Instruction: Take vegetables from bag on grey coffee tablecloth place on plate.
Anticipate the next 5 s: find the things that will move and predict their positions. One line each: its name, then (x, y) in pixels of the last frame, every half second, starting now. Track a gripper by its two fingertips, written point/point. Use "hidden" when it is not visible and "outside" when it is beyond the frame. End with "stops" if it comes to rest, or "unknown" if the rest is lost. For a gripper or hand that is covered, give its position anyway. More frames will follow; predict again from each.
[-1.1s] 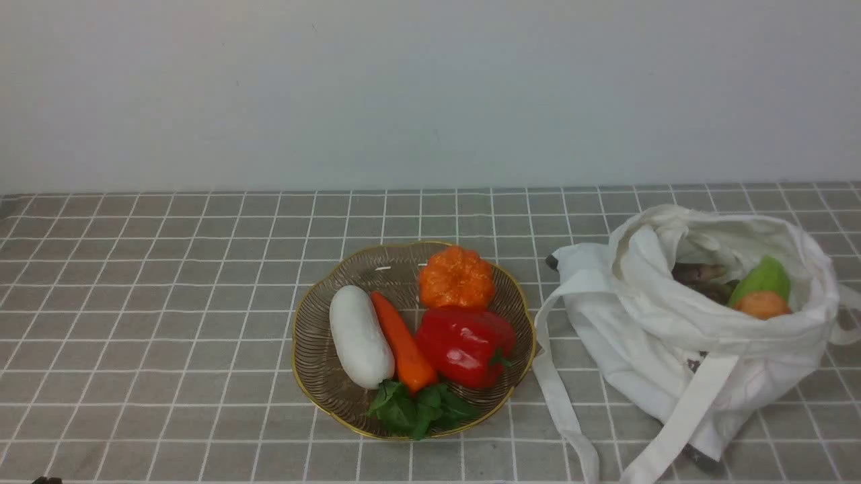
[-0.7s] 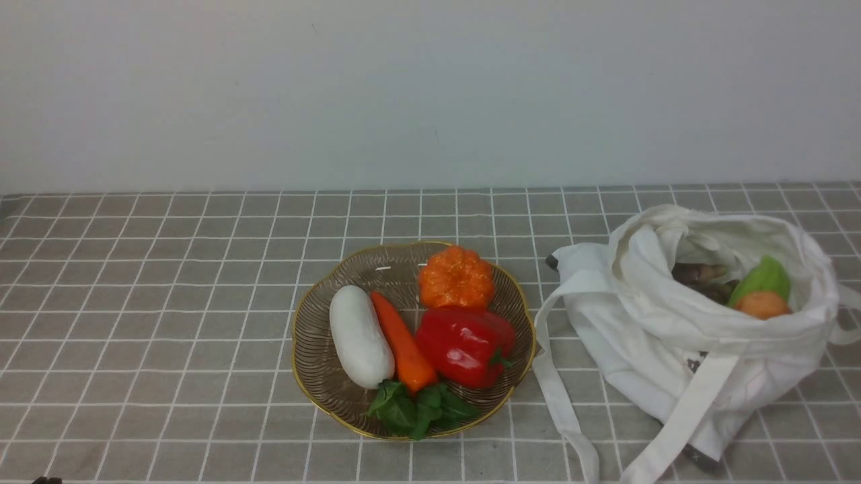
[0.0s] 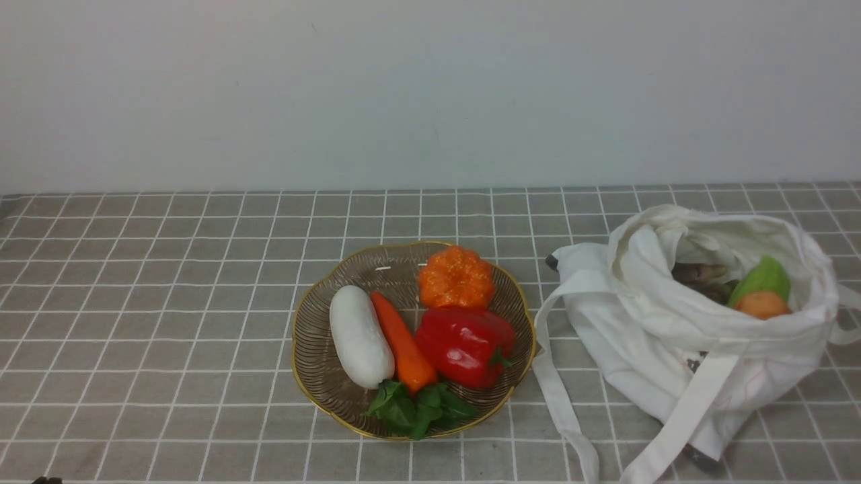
brown potato: (764, 320) (764, 320) (764, 320) (765, 320) (766, 322) (768, 324) (774, 294) (746, 232) (613, 264) (480, 296) (393, 313)
white radish: (361, 336) (361, 336) (361, 336) (361, 336) (361, 336) (361, 336) (361, 336) (359, 337) (351, 340) (344, 343) (340, 345)
robot's right gripper: outside outside outside (814, 199)/(830, 199) (738, 284)/(799, 276) (724, 325)/(784, 316) (747, 292)/(798, 283) (709, 146)/(762, 144) (423, 190)/(465, 185) (373, 268)/(412, 261) (369, 266)/(425, 247)

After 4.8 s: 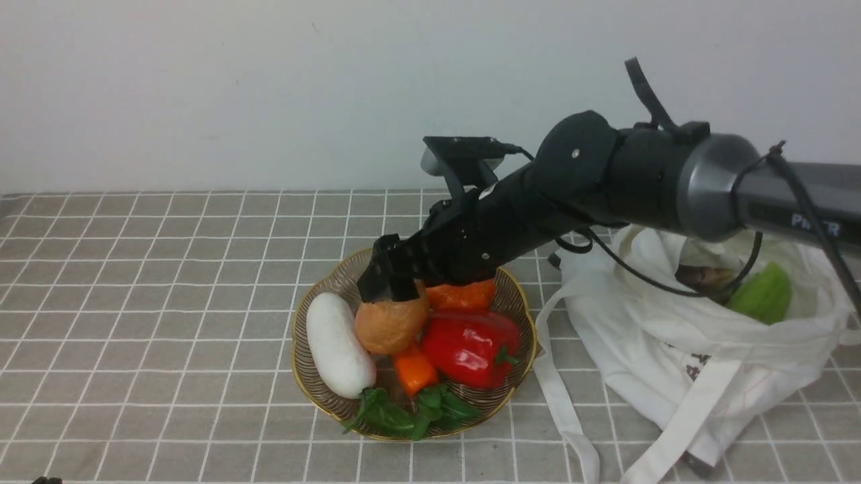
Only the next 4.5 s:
brown potato: (391, 317) (397, 304) stops
robot's right gripper: (365, 290)/(420, 278) (497, 83)/(519, 74) outside outside outside outside outside stops

